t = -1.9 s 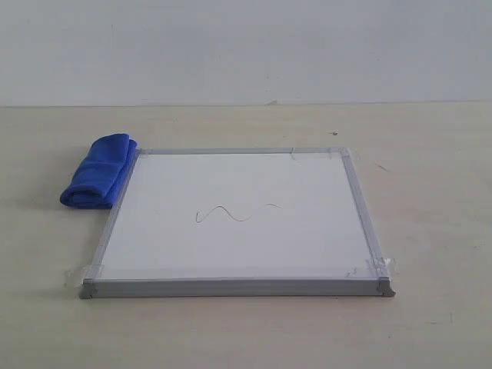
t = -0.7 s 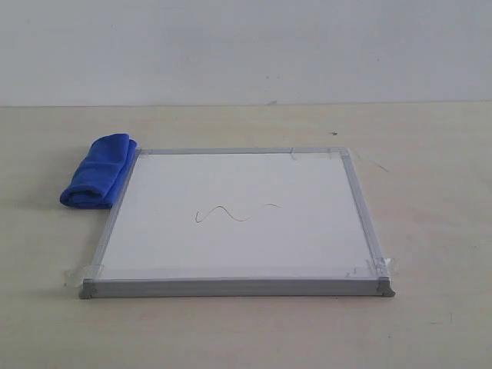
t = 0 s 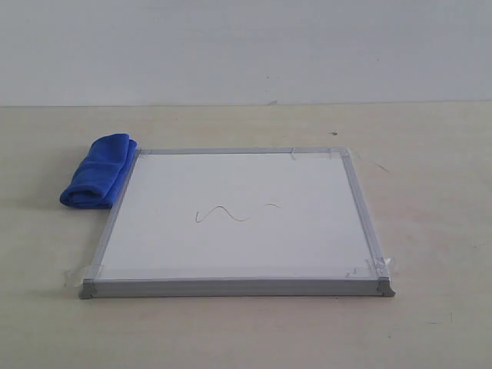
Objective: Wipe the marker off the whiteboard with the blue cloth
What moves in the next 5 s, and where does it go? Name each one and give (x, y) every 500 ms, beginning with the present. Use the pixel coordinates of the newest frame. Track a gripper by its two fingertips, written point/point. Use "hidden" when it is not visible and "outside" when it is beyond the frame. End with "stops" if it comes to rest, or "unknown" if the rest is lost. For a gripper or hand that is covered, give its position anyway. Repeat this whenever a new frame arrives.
blue cloth: (99, 172) (99, 172) (99, 172) (99, 172) (99, 172) (99, 172) (99, 172) (99, 172) (80, 118) (159, 184) (219, 209)
robot's left gripper: outside outside outside outside/(23, 19) (25, 80)/(78, 88) (67, 145)/(112, 152) (79, 164)/(125, 172) (87, 172)/(120, 178) (80, 121)/(92, 124) (158, 181)/(167, 187) (199, 206)/(207, 214)

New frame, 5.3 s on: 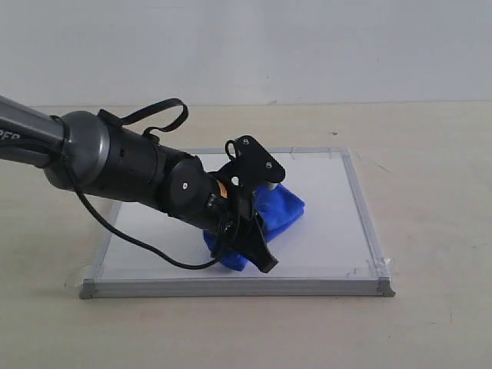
blue cloth: (255, 224) (214, 206) (218, 203) (236, 202) (229, 194) (276, 206) (272, 201) (258, 195) (233, 188) (290, 200) (309, 187)
robot's left gripper: (256, 230)/(264, 240) (177, 196)/(186, 200) (243, 222)/(252, 229) (219, 197)/(229, 201) (243, 211)/(252, 218) (202, 190)/(212, 193) (298, 237)/(307, 246) (243, 203)/(253, 206) (243, 187)/(253, 192) (288, 197)/(299, 202) (311, 188)/(323, 191)

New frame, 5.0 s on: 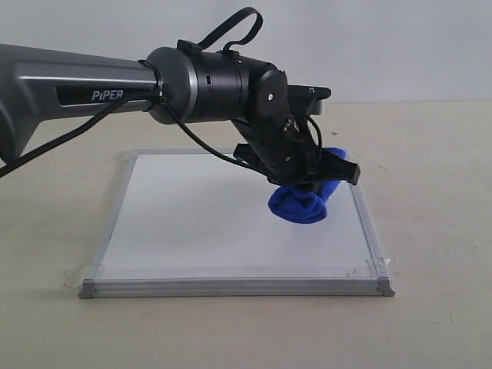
blue cloth: (309, 187) (364, 168) (397, 162) (393, 179) (387, 196) (391, 201) (395, 206) stops
robot's left gripper: (311, 188)/(323, 191) (356, 161)/(370, 159) (394, 176)/(407, 171) (398, 179)/(411, 173) (389, 201)/(401, 195) (374, 207)/(418, 183) (378, 193)/(428, 168) (333, 173)/(336, 172) (251, 173)/(254, 172) (161, 228)/(163, 228) (106, 247)/(108, 247)

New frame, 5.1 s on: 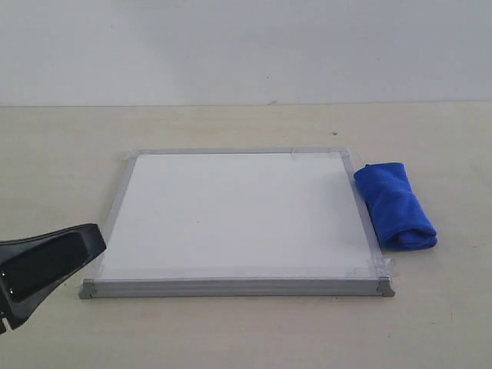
robot's left gripper: (99, 240)/(101, 241) (40, 201)/(42, 202) outside outside outside outside outside outside stops

